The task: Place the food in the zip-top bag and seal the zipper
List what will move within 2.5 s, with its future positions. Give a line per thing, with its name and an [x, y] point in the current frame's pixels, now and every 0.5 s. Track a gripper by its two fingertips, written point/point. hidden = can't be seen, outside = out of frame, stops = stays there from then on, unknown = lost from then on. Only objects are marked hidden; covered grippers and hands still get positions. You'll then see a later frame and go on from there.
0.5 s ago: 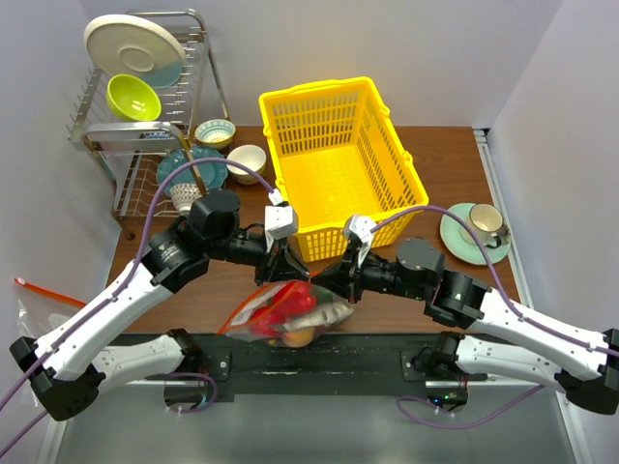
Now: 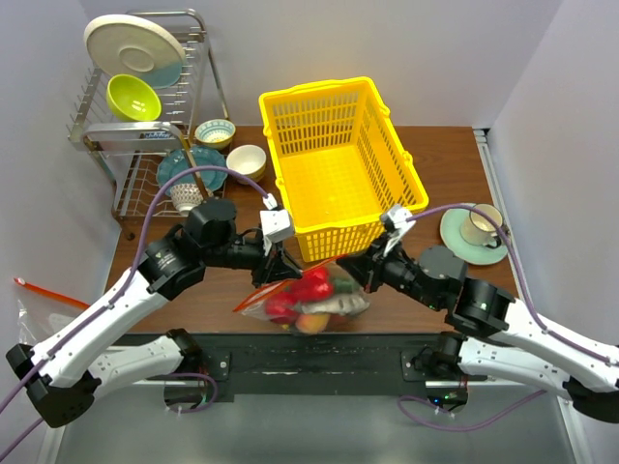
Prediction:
clear zip-top bag of food with orange zipper: [307, 298] [336, 284] [344, 276] [336, 271] [332, 269] [332, 269]
robot's left gripper: [301, 272]/[302, 273] [295, 270]/[295, 271] [288, 265]/[289, 266] [280, 242]/[281, 242] [261, 230]/[277, 237] [219, 239]/[249, 252]
robot's right gripper: [338, 257]/[338, 257] [390, 240]/[390, 240] [397, 245]/[397, 245] [386, 238]/[386, 238] [382, 228]/[406, 229] [397, 229]/[435, 229]

